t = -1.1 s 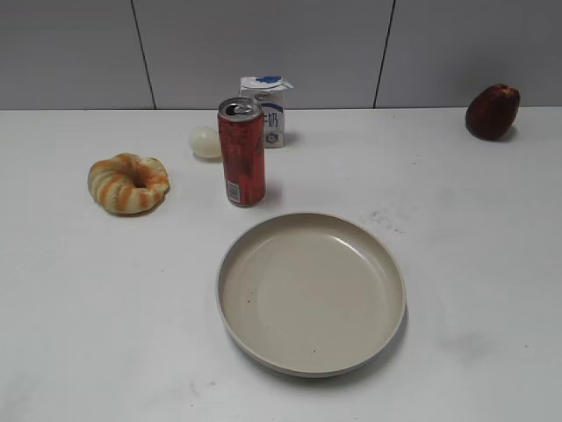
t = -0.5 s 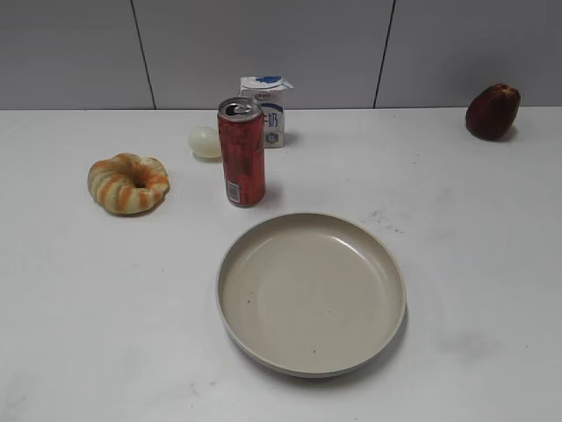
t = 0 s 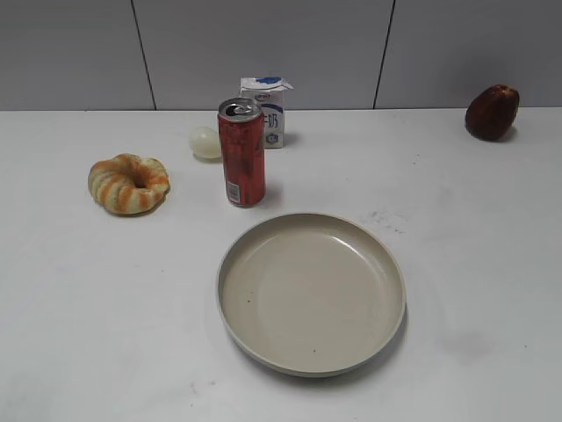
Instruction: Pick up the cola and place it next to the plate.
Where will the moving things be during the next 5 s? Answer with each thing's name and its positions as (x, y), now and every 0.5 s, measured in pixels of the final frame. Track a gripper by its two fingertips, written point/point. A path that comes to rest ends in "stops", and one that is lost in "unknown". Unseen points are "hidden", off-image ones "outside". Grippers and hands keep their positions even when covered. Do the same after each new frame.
red cola can: (241, 153) (241, 153) (241, 153) (241, 153) (241, 153) (243, 147) (260, 153) (280, 163) (287, 168) stops
robot's left gripper: outside outside outside (243, 90)/(286, 103) (245, 118)/(283, 137) (250, 134)/(280, 150) (292, 98)/(325, 117) (301, 155)/(332, 176) (279, 109)/(318, 132) (101, 11)/(147, 18) outside/(13, 99)

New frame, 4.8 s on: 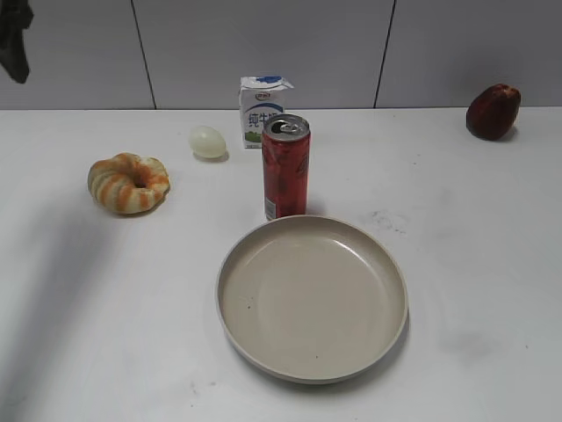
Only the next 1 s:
robot's left gripper: outside/(48, 77) outside outside

